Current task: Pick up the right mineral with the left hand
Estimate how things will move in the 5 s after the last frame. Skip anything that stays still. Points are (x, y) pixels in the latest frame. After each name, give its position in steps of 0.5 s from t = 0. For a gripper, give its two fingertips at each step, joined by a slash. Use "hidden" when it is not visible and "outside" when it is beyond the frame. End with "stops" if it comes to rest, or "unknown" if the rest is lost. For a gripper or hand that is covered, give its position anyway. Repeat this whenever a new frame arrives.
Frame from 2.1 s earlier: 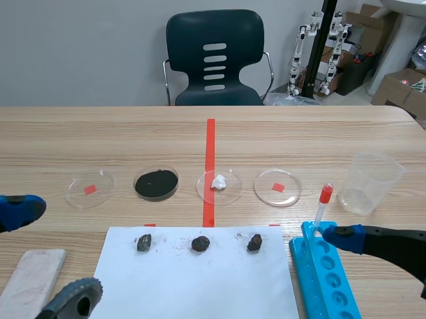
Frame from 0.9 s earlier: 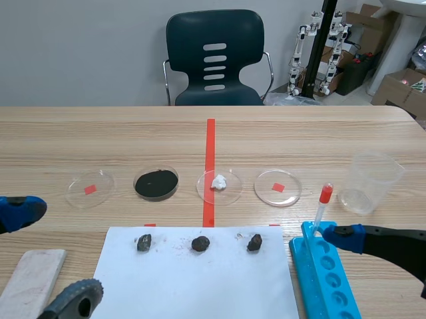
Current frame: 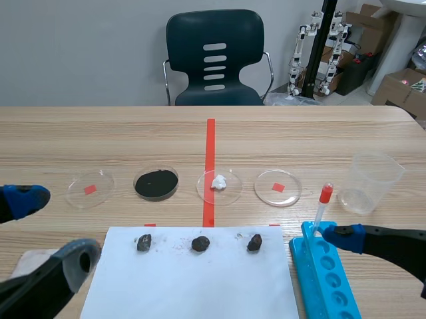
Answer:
robot's left gripper: (39, 197)/(80, 239) (84, 209)/(123, 235) (136, 184)/(180, 194) (174, 180)/(223, 201) (220, 195)/(271, 212) (258, 201)/(309, 222) (249, 199)/(297, 218) (237, 202)/(281, 222) (246, 216)/(287, 236) (241, 216)/(277, 235) (239, 225)/(273, 245)

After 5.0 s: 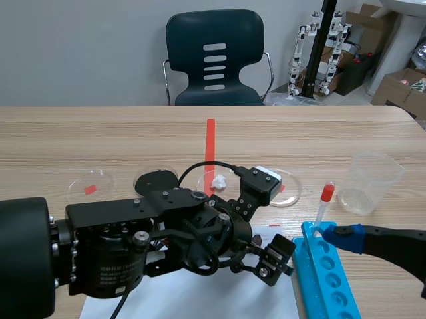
dark brown mineral: (254, 243) (254, 243) hidden hidden hidden hidden hidden hidden (100, 185) (93, 215) (85, 247)
robot's left gripper: (239, 225)/(273, 245) (244, 229)/(267, 243) (251, 235)/(260, 240) (253, 235)/(260, 239) (252, 234)/(259, 238) (226, 192)/(233, 195) (146, 154)/(153, 156) (116, 173)/(123, 178) (94, 179)/(104, 183) (86, 209)/(96, 214) (76, 243)/(87, 248)

